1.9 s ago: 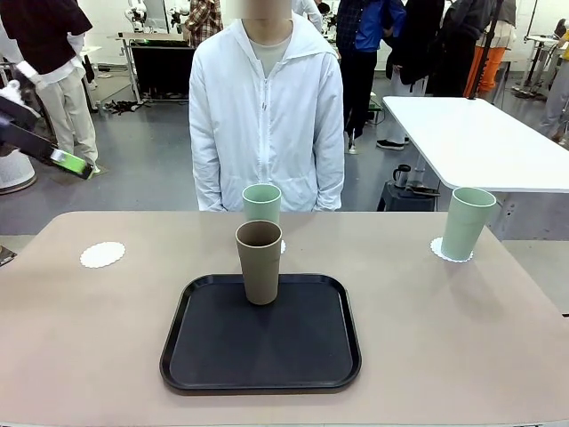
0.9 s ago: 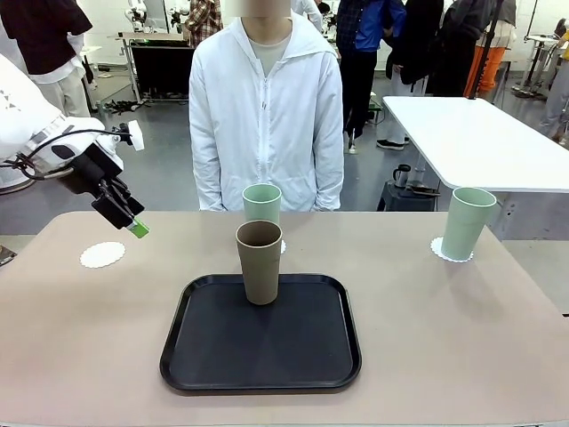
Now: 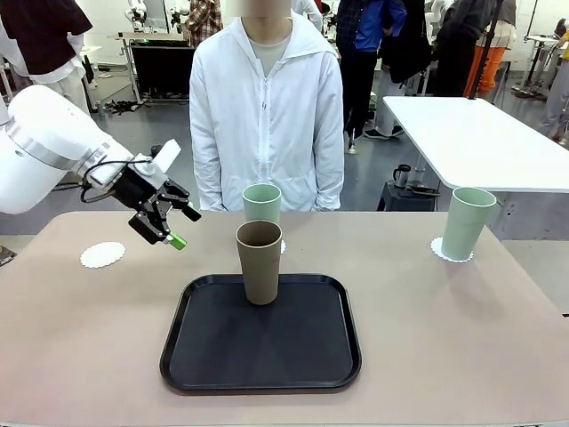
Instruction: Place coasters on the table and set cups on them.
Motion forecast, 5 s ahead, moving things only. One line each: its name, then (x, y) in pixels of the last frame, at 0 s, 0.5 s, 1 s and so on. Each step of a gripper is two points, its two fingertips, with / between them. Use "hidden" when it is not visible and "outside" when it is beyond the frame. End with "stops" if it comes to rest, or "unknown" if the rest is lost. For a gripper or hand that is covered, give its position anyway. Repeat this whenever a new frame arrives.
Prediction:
robot's left gripper: (184, 246)/(198, 219) (181, 260)/(200, 236) (192, 263)/(208, 240) (190, 264)/(207, 241) (209, 264)/(222, 240) (232, 266)/(242, 241) (239, 271)/(250, 247) (253, 277)/(263, 252) (260, 285)/(272, 259) (266, 289)/(276, 266) (267, 291)/(277, 269)

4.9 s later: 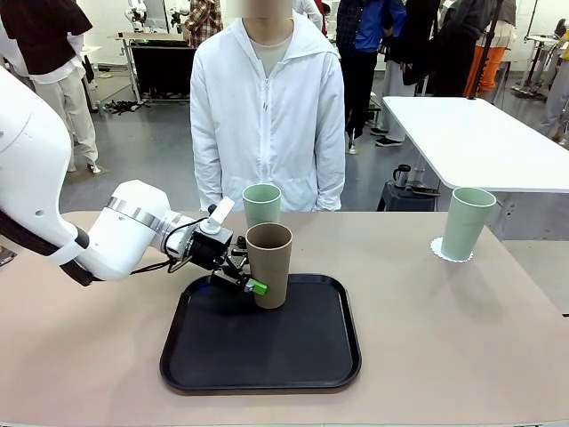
brown cup: (269, 265) (254, 254) (236, 239) (211, 219) (187, 198) (138, 186) (102, 187) (84, 194) (77, 197) (88, 200) (90, 207)
robot's left gripper: (272, 285)/(277, 276) (263, 292)/(275, 270) (229, 255)/(243, 229) (221, 239)/(234, 214) (186, 228)/(197, 205) (136, 207)/(141, 189) (109, 210)/(114, 195) (87, 216)/(91, 202) (85, 218)/(90, 204) (94, 221)/(98, 207) (101, 227)/(104, 213)

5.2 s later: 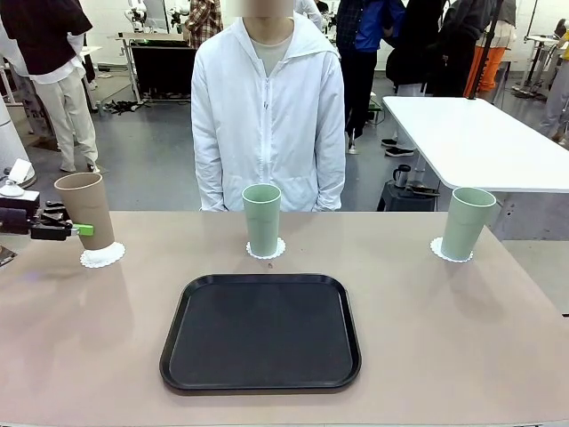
brown cup: (87, 210) (88, 214) (90, 220) (92, 223) stops
robot's left gripper: (94, 230)/(98, 215) (93, 235)/(98, 219) (95, 239)/(101, 223) (97, 243)/(103, 227) (96, 246)/(102, 228) (92, 249)/(99, 230) (79, 253)/(85, 233) (23, 230)/(13, 213) outside outside outside

